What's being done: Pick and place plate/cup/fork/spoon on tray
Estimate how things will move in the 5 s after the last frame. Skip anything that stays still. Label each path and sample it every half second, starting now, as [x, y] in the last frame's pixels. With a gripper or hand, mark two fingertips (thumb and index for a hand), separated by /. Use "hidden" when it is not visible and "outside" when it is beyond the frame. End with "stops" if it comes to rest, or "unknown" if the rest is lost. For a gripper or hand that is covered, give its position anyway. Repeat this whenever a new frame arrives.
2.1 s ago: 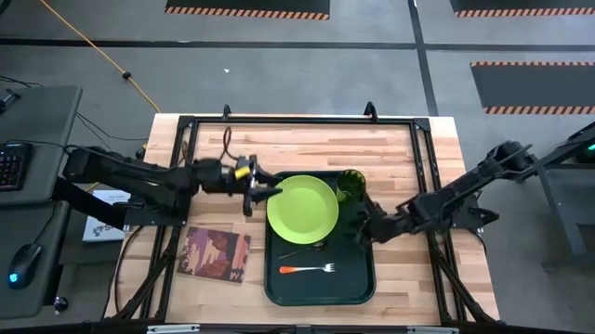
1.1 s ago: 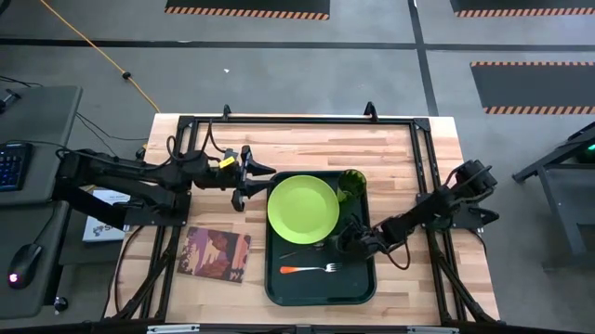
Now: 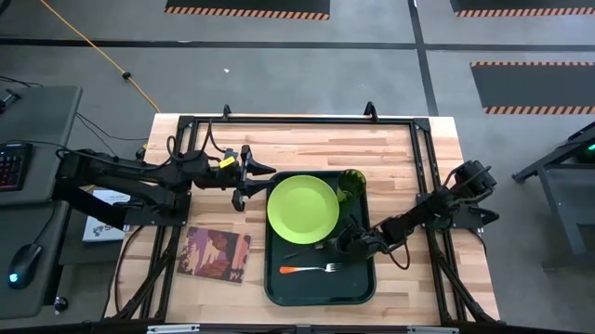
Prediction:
orange-handled fork: [311, 268] [314, 269] [318, 271] stops
dark metal spoon: [307, 250] [310, 251] [313, 254] [317, 256] stops
robot's left gripper: [276, 171]/[276, 182] [276, 171]/[276, 182] [276, 171]/[276, 182] [276, 171]/[275, 181] [276, 171]/[275, 181] [276, 171]/[275, 181] [276, 171]/[275, 181] [276, 172]/[276, 182] [273, 171]/[273, 182] [238, 174]/[238, 174] [236, 184]/[236, 184]
robot's right gripper: [326, 242]/[326, 242] [328, 248]/[328, 248] [338, 249]/[338, 249] [340, 251]/[340, 251] [341, 252]/[341, 252] [342, 252]/[343, 251] [346, 249]/[352, 245] [348, 245]/[351, 237] [336, 207]/[336, 207] [344, 198]/[344, 198] [366, 194]/[366, 194]

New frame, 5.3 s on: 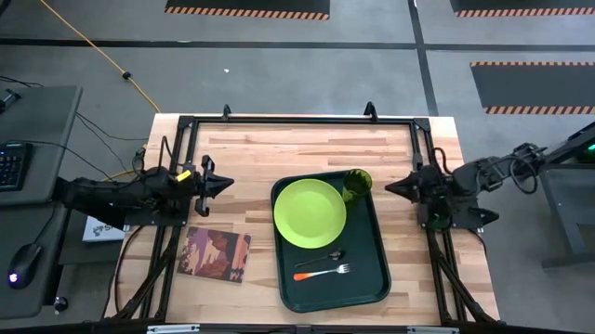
robot's right gripper: [384, 188]/[384, 188] [380, 187]/[380, 187] [375, 187]/[375, 187] [374, 195]/[374, 195] stops

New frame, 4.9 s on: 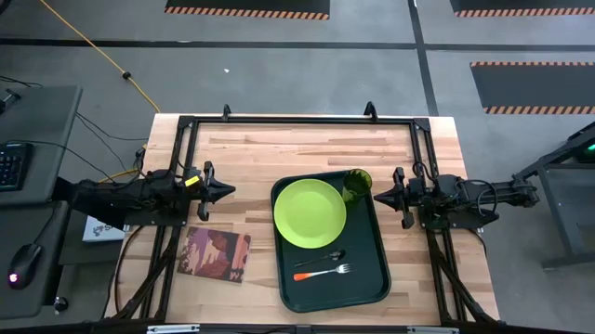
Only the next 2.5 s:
human hand: outside [0, 321]/[2, 308] [1, 268]/[16, 252] stops

